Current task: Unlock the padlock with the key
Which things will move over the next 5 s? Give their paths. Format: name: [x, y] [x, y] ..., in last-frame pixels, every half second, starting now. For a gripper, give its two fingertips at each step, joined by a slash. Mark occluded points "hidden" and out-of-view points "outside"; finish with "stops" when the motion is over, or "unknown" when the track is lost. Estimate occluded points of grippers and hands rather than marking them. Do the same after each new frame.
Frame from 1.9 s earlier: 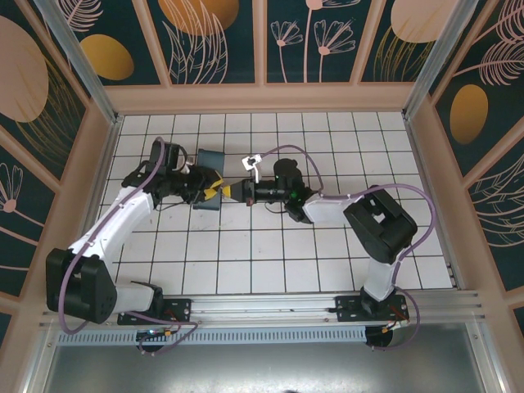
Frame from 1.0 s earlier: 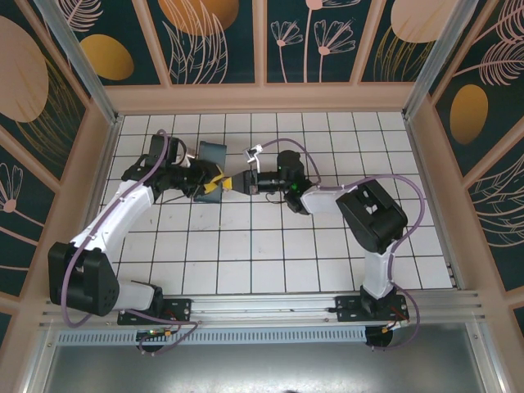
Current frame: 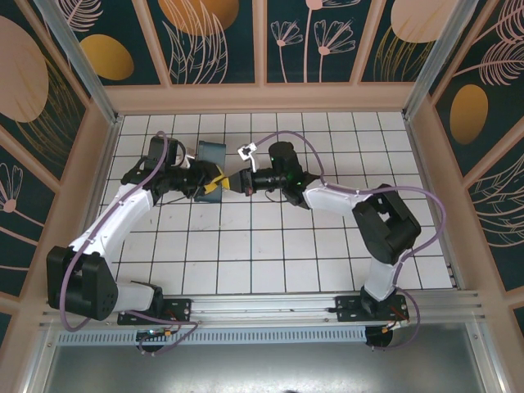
dark blue box with painted lid: [210, 172] [207, 174] [204, 175] [203, 175] [202, 175] [199, 174] [196, 173] [193, 173] [194, 169] [200, 174] [216, 184]
small black padlock: [221, 180] [218, 180] [215, 183] [214, 183] [212, 182] [210, 181] [208, 180] [205, 179] [205, 175] [211, 180] [224, 183]
silver keys on a ring: [225, 187] [224, 189] [222, 191] [221, 190] [219, 189] [216, 187] [213, 185] [210, 183] [210, 180] [216, 186] [230, 190]
robot's left gripper: [219, 182]/[222, 177] [215, 183]/[218, 177] [212, 184]/[215, 178] [212, 184]/[215, 178] [211, 183]/[214, 177] [211, 183]/[213, 177] [207, 181]/[209, 175] [204, 181]/[207, 174] [204, 176]/[206, 169] [207, 177]/[210, 172] [210, 189]/[218, 177]
robot's right gripper: [224, 182]/[224, 182] [227, 175]/[229, 174] [227, 183]/[229, 183] [223, 186]/[226, 186] [220, 188]/[222, 188] [221, 187]/[221, 187] [216, 183]/[216, 183] [212, 180]/[212, 180] [211, 176]/[211, 176] [215, 178]/[215, 178] [224, 187]/[224, 187]

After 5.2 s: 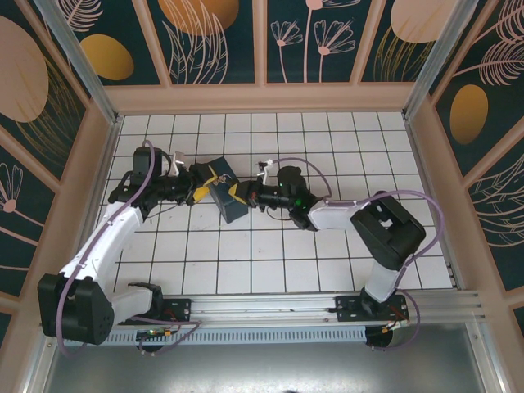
dark blue box with painted lid: [226, 190] [226, 190] [226, 191] [226, 193] [225, 194] [237, 189] [234, 193] [239, 185] stops
small black padlock: [231, 184] [231, 184] [230, 185] [228, 188] [228, 188] [237, 183] [234, 185] [241, 176] [237, 170] [269, 149] [298, 176]
silver keys on a ring: [237, 191] [239, 192] [238, 193] [235, 196] [235, 196] [243, 193] [239, 196] [245, 186] [240, 181] [267, 159] [300, 186]
robot's left gripper: [208, 189]/[216, 176] [196, 188]/[207, 177] [196, 186]/[207, 175] [196, 181]/[207, 170] [196, 176]/[207, 166] [197, 176]/[207, 165] [199, 177]/[209, 167] [203, 182]/[214, 172] [204, 179]/[214, 170] [198, 181]/[210, 171] [197, 182]/[209, 172]
robot's right gripper: [231, 191]/[231, 191] [233, 168]/[241, 169] [226, 182]/[236, 178] [225, 190]/[236, 184] [228, 188]/[234, 184] [232, 180]/[238, 178] [230, 183]/[236, 180] [238, 175]/[244, 175] [233, 163]/[239, 163] [265, 144]/[271, 145] [299, 189]/[306, 191]

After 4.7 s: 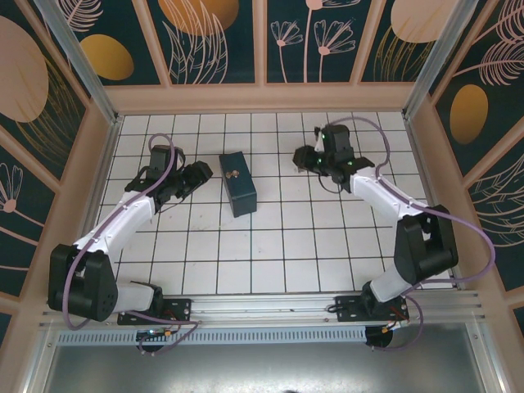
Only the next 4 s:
dark blue box with painted lid: [238, 184] [238, 184] [238, 184] [232, 182] [223, 182] [215, 186] stops
small black padlock: [298, 161] [299, 186] [299, 196] stops
silver keys on a ring: [299, 170] [301, 197] [302, 208] stops
robot's left gripper: [196, 182]/[209, 172] [197, 181]/[210, 171] [212, 178]/[222, 169] [223, 177]/[231, 168] [217, 171]/[226, 162] [218, 173]/[227, 164] [158, 171]/[183, 159] [133, 194]/[161, 185] [138, 183]/[167, 177]
robot's right gripper: [295, 156]/[301, 158] [298, 189]/[307, 192] [270, 179]/[273, 180] [248, 193]/[249, 193] [231, 199]/[234, 200] [259, 193]/[266, 193] [302, 167]/[329, 167] [359, 186]/[386, 194] [357, 178]/[385, 183]

